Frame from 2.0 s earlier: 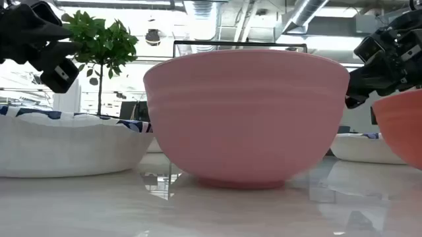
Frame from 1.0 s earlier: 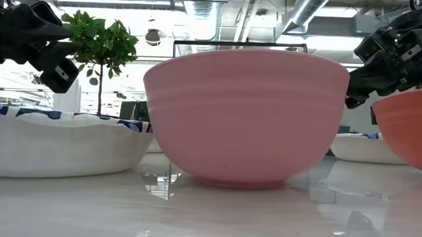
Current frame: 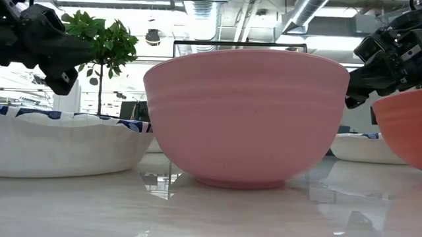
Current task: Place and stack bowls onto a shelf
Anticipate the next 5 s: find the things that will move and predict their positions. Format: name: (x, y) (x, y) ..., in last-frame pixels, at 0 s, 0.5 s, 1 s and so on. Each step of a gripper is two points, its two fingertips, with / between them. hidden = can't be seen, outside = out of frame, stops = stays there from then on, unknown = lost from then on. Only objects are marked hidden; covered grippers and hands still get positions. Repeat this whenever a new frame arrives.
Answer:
robot's left gripper: (92, 55)/(88, 48) (102, 62)/(101, 56) (103, 29)/(98, 16) (109, 14)/outside (115, 16)/(121, 7) (122, 70)/(131, 67) (121, 115)/(130, 114) (123, 138)/(131, 138) (126, 138)/(132, 137) (128, 138)/(128, 138) (135, 126)/(135, 126)
robot's right gripper: (339, 83)/(331, 90) (335, 86)/(328, 92) (334, 86)/(327, 93) (330, 86)/(325, 94) stops

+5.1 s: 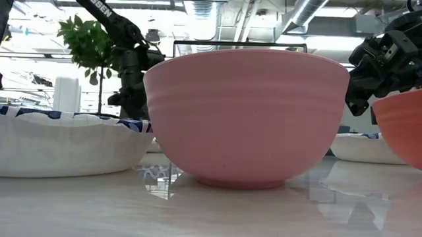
white paper bowl with blue pattern: (157, 136) (163, 126) (168, 115) (171, 109) hidden hidden hidden hidden hidden hidden hidden
robot's left gripper: (138, 123)/(138, 123) (140, 121)/(140, 121) (146, 111)/(146, 111) (155, 95)/(155, 95) (185, 84)/(185, 84) (201, 89)/(201, 89) (206, 112)/(206, 112) (202, 115)/(202, 115) (202, 116)/(205, 113) (195, 119)/(205, 110) (165, 117)/(169, 111)

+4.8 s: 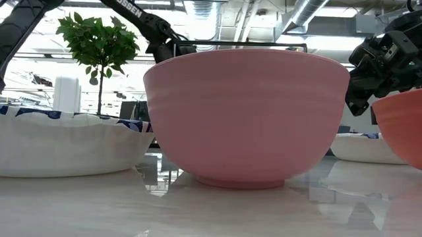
white paper bowl with blue pattern: hidden hidden hidden hidden hidden hidden hidden (117, 128) (134, 89) (181, 66) hidden
robot's left gripper: (179, 117)/(186, 111) (164, 103)/(163, 97) (135, 89)/(138, 84) (108, 118)/(111, 119) (104, 131)/(105, 130) (100, 140)/(100, 140) (100, 140)/(100, 140) (114, 117)/(114, 117) (125, 82)/(126, 82) (178, 44)/(178, 44) (196, 84)/(196, 84)

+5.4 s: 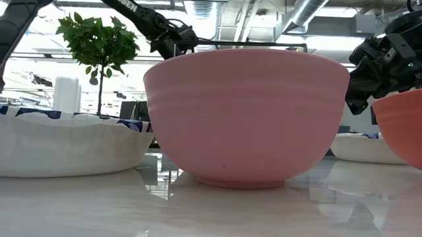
white paper bowl with blue pattern: (375, 148) (375, 148) (375, 148) (375, 148) (375, 148) (375, 148) (375, 148) (375, 148) (375, 148) (374, 147) (370, 135)
robot's left gripper: (205, 97)/(205, 97) (205, 102)/(205, 102) (205, 111)/(205, 111) (206, 111)/(210, 108) (208, 108)/(215, 100) (196, 111)/(204, 105) (198, 103)/(205, 94) (193, 64)/(198, 55) (191, 54)/(195, 44) (188, 57)/(192, 48) (187, 58)/(191, 48)
robot's right gripper: (328, 88)/(324, 96) (328, 88)/(324, 95) (328, 88)/(324, 95) (328, 88)/(324, 96) (328, 88)/(324, 96) (327, 91)/(324, 99) (328, 98)/(331, 103) (366, 116)/(375, 117) (356, 129)/(365, 130) (371, 145)/(379, 143) (374, 142)/(375, 142)

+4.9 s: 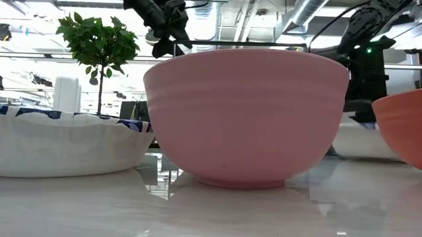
white paper bowl with blue pattern: (372, 140) (363, 112) (309, 73) (265, 45) hidden hidden hidden hidden hidden hidden hidden
robot's left gripper: (187, 58)/(191, 48) (194, 49)/(195, 38) (213, 35)/(217, 24) (220, 23)/(225, 11) (225, 39)/(231, 28) (225, 48)/(228, 43) (218, 55)/(218, 55) (205, 74)/(205, 74) (210, 97)/(210, 97) (209, 99)/(212, 95) (200, 104)/(210, 96)
robot's right gripper: (376, 146)/(377, 146) (349, 105)/(350, 106) (316, 68)/(317, 69) (283, 42)/(284, 43) (264, 49)/(266, 50) (264, 50)/(265, 51) (261, 50)/(267, 54) (260, 48)/(270, 55) (264, 55)/(274, 60) stops

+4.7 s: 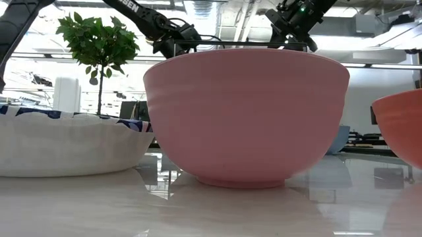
robot's left gripper: (208, 100)/(214, 93) (193, 108)/(203, 101) (189, 103)/(198, 98) (188, 92)/(194, 85) (195, 78)/(199, 69) (195, 97)/(200, 89) (186, 111)/(193, 105) (187, 117)/(194, 111) (161, 93)/(163, 81) (113, 114)/(111, 102) (99, 127)/(95, 116)
robot's right gripper: (265, 55)/(275, 61) (265, 55)/(275, 61) (267, 58)/(277, 63) (268, 64)/(279, 68) (261, 66)/(271, 71) (256, 77)/(266, 81) (250, 71)/(261, 76) (251, 72)/(261, 77) stops

